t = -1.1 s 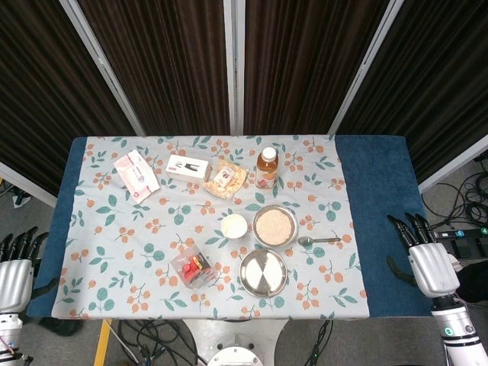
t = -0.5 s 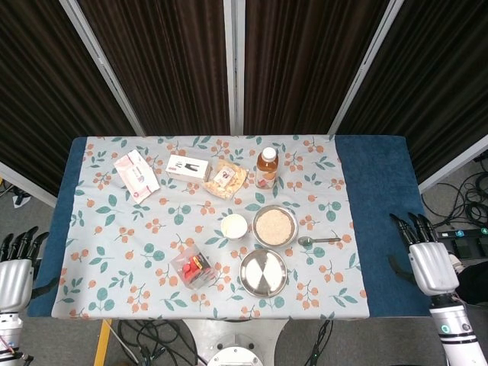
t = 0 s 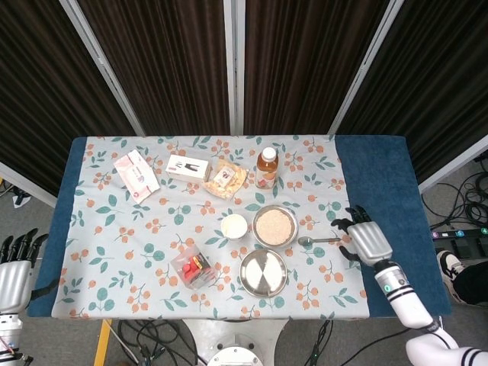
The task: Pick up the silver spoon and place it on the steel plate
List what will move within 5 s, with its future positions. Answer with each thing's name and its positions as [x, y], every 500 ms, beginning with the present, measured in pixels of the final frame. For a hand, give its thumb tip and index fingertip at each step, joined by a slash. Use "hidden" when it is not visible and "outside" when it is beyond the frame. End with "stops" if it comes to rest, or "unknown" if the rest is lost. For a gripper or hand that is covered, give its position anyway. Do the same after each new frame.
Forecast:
silver spoon: [316, 241] [316, 241] [316, 241] [316, 241] [316, 240] [317, 236] [310, 223] [290, 221] [280, 224] [284, 224] [291, 217]
right robot hand: [340, 247]/[332, 224] [325, 244]/[318, 230] [326, 244]/[320, 233] [326, 244]/[321, 236] [325, 244]/[321, 237] [325, 238]/[321, 233] [319, 225]/[313, 218] [296, 220]/[291, 216] [285, 220]/[279, 216] [291, 223]/[284, 218] [300, 219]/[294, 212]

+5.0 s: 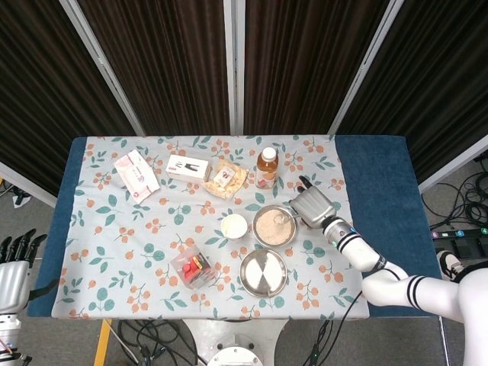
silver spoon: [291, 217] [269, 216] [247, 218] [237, 218] [237, 214] [239, 215] [248, 229] [258, 252] [264, 270] [267, 271] [268, 271]
right robot hand: [300, 219]/[294, 212] [277, 216]/[271, 209] [255, 215]/[249, 210] [247, 212]/[240, 206] [246, 208]/[241, 202] [248, 209]/[244, 203] [257, 225]/[251, 217] [266, 253]/[257, 242] [269, 275]/[259, 262] [281, 274]/[263, 250] [325, 258]/[304, 223]

